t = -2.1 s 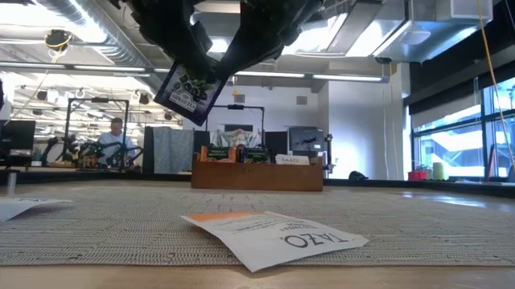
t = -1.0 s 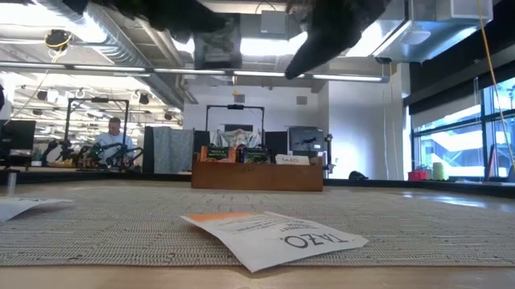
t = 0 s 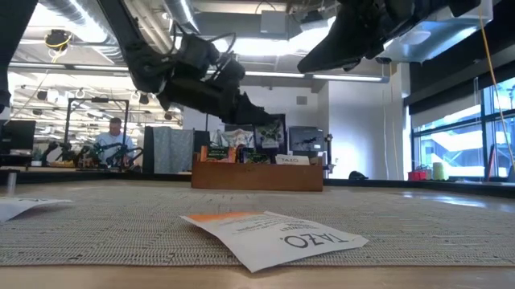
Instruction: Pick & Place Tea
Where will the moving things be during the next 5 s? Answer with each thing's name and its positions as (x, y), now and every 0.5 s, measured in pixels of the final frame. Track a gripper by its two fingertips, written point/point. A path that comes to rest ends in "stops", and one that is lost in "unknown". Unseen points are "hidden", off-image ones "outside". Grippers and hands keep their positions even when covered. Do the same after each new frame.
dark purple tea packet: (270, 135) (262, 153) (255, 154) (255, 159) (254, 163) hidden hidden hidden hidden hidden hidden
white and orange Tazo tea packet: (272, 236) (272, 236) (272, 236) (272, 236) (272, 236) (272, 236) (272, 236) (272, 236) (272, 236) (270, 218) (272, 225)
robot's left gripper: (275, 119)/(275, 119) (267, 136)/(267, 136) (264, 137)/(264, 137) (263, 140)/(263, 140) (260, 140)/(261, 140) (270, 112)/(271, 110) (232, 117)/(218, 109) (233, 121)/(213, 114) (250, 200)/(229, 199) (235, 219)/(215, 221) (236, 227)/(216, 228)
robot's right gripper: (298, 68)/(298, 69) (300, 72)/(300, 73) (301, 72)/(300, 73) (300, 72)/(300, 73) (300, 72)/(300, 73) (300, 72)/(300, 73) (301, 83)/(300, 85) (324, 51)/(322, 56) (333, 45)/(330, 51) (353, 114)/(348, 119) (371, 145)/(369, 146)

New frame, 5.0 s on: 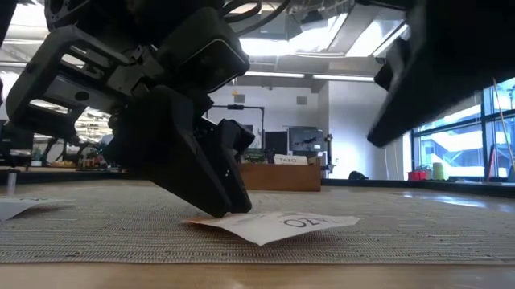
white and orange Tazo tea packet: (272, 225) (273, 224) (273, 222) (270, 218) (273, 218) (277, 217) (265, 201) (262, 202) (261, 204) stops
robot's left gripper: (236, 227)/(216, 228) (243, 221)/(224, 221) (231, 231)/(213, 231) (229, 233)/(212, 231) (230, 233)/(215, 232) (219, 237)/(204, 236) (219, 237)/(205, 236) (224, 235)/(212, 233) (230, 232)/(221, 230) (235, 228)/(227, 225) (236, 226)/(229, 223)
robot's right gripper: (371, 145)/(369, 146) (383, 84)/(381, 107) (343, 137)/(374, 196) (303, 184)/(355, 243) (289, 192)/(334, 245) (301, 207)/(336, 245) (273, 142)/(300, 180) (284, 173)/(313, 208) (275, 156)/(306, 198) (286, 163)/(314, 204) (296, 183)/(302, 193)

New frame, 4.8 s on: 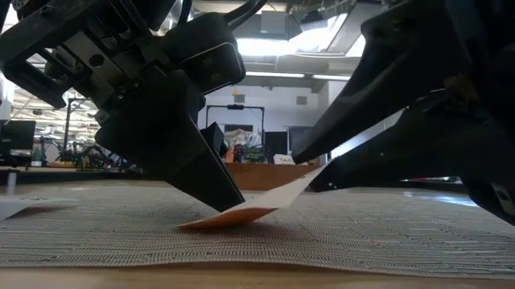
white and orange Tazo tea packet: (257, 202) (256, 205) (252, 206) (288, 140) (324, 74) (310, 91) (301, 115) (303, 129) (304, 144) (303, 154) (300, 162)
robot's left gripper: (237, 226)/(229, 223) (236, 225)/(227, 221) (239, 195)/(228, 189) (228, 114)/(215, 101) (174, 73)/(160, 64) (127, 113)/(111, 109) (107, 127)/(92, 125) (107, 127)/(92, 125) (113, 126)/(99, 124) (117, 125)/(105, 123) (124, 123)/(112, 122)
robot's right gripper: (291, 175)/(307, 198) (300, 191)/(301, 193) (303, 194)/(304, 195) (316, 175)/(316, 175) (352, 53)/(352, 53) (323, 71)/(323, 71) (307, 99)/(307, 99) (302, 114)/(302, 114) (314, 139)/(314, 139) (313, 138)/(313, 138) (301, 127)/(301, 125)

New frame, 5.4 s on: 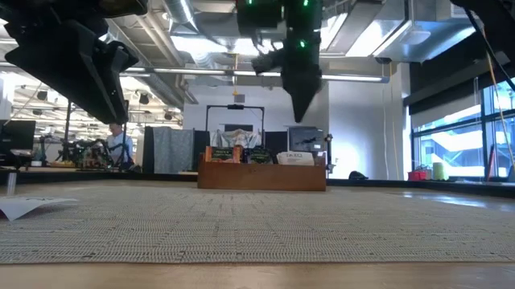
white and orange Tazo tea packet: (21, 206) (21, 206) (21, 206) hidden hidden hidden (66, 200) (71, 201) stops
robot's left gripper: (123, 123)/(111, 122) outside outside outside outside (21, 208)/outside (26, 207)/(2, 214) (37, 204)/(17, 210) (41, 202)/(20, 208) (41, 201)/(20, 207) (55, 195)/(37, 200)
robot's right gripper: (298, 123)/(299, 122) (181, 76)/(184, 78) (130, 49)/(133, 54) (140, 193)/(144, 193) (138, 231)/(142, 230) (141, 235)/(144, 234) (137, 167)/(141, 170) (131, 160)/(136, 166) (137, 169)/(146, 176) (115, 162)/(153, 198) (111, 153)/(150, 194)

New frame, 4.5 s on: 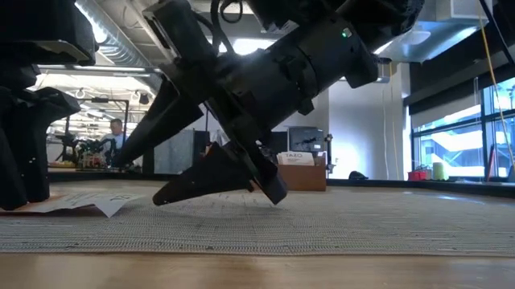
white and orange Tazo tea packet: (76, 202) (74, 202) (85, 206) (60, 209) (58, 202) (60, 205) (60, 205) (62, 202) (69, 193) (70, 195) (72, 196)
robot's left gripper: (41, 201)/(20, 207) (55, 195)/(37, 200) (68, 222)/(52, 230) (34, 204)/(8, 210) (45, 191)/(25, 199) (25, 167)/(3, 171) (28, 183)/(6, 191) (26, 184)/(5, 191) (20, 217)/outside (19, 220)/outside (16, 221)/outside
robot's right gripper: (115, 162)/(153, 198) (111, 153)/(150, 194) (108, 155)/(149, 202) (122, 176)/(165, 220) (126, 183)/(170, 225) (128, 185)/(171, 225) (128, 185)/(172, 225) (128, 184)/(171, 224) (124, 179)/(167, 221) (101, 147)/(142, 195) (110, 154)/(151, 199)

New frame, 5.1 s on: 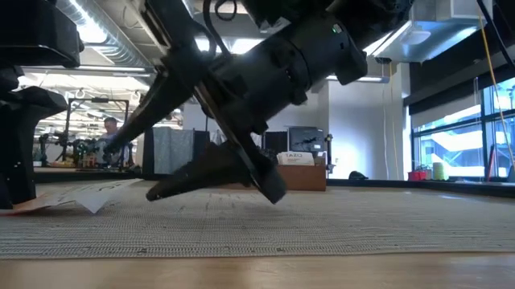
white and orange Tazo tea packet: (72, 197) (72, 197) (72, 190) (71, 184) (69, 183) (66, 186) (79, 170) (169, 148) (278, 124) (299, 125) (298, 132)
robot's left gripper: (16, 221)/outside (22, 220)/outside (24, 219)/(0, 230) (25, 219)/(1, 230) (24, 219)/(0, 230) (24, 219)/outside outside (5, 135)/outside (54, 137)/(33, 135) (77, 138)/(61, 137) (87, 134)/(73, 133)
robot's right gripper: (107, 148)/(147, 193) (101, 141)/(140, 185) (91, 139)/(133, 187) (50, 140)/(98, 194) (58, 164)/(86, 193) (78, 183)/(85, 190) (88, 141)/(89, 142) (262, 88)/(262, 88) (309, 97)/(309, 97) (323, 129)/(323, 129) (319, 127)/(319, 127)

